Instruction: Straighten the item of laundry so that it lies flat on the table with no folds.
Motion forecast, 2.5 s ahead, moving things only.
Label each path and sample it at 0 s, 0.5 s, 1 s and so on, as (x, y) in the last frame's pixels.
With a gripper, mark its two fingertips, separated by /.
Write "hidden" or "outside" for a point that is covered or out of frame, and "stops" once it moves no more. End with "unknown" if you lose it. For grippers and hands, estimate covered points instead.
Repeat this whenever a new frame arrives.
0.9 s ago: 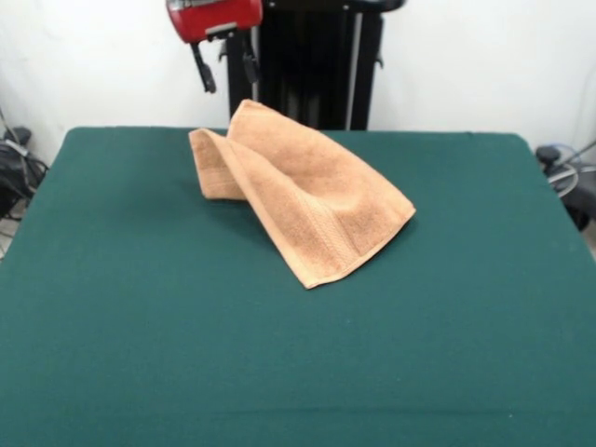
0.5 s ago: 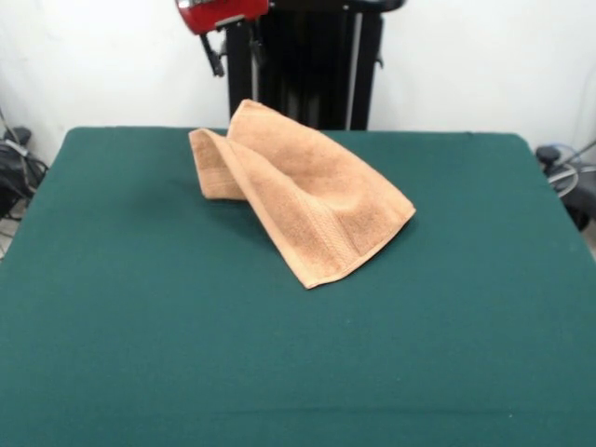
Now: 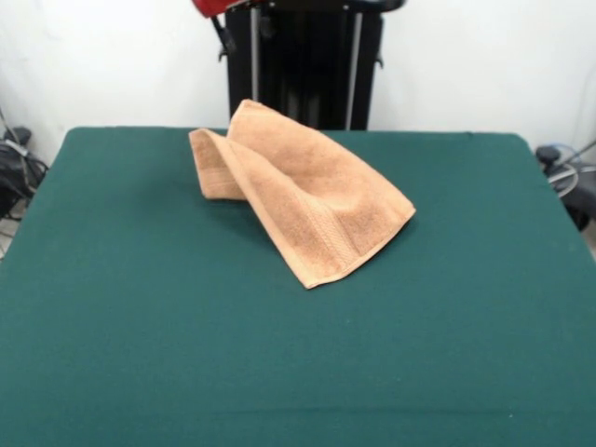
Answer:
gripper: (265, 37)/(237, 49) (266, 41)/(239, 53) (272, 47)/(247, 61) (279, 58)/(255, 72) (281, 73)/(258, 89) (270, 87)/(247, 101)

